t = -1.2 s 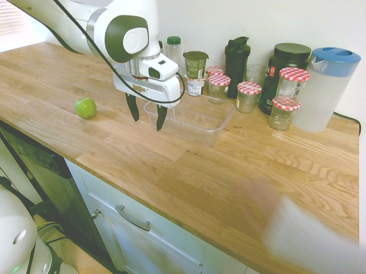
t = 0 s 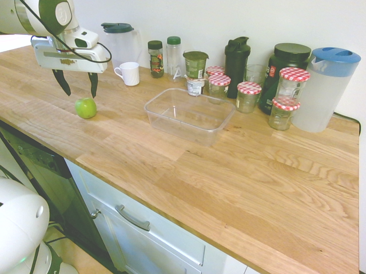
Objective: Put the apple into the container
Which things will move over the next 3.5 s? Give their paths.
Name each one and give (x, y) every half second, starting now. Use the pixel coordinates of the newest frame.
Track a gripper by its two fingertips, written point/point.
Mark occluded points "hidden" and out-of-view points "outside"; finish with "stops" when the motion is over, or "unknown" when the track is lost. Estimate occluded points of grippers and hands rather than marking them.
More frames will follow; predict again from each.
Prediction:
green apple: (86, 108) (85, 108) (88, 105) (95, 99) (152, 72) (180, 98) (184, 114) (184, 117)
gripper: (94, 96)/(71, 94) (95, 105)/(73, 105) (96, 110)/(75, 111) (103, 102)/(86, 101) (164, 75)/(148, 71) (190, 110)/(173, 103) (193, 121)/(176, 114) (193, 120)/(174, 113)

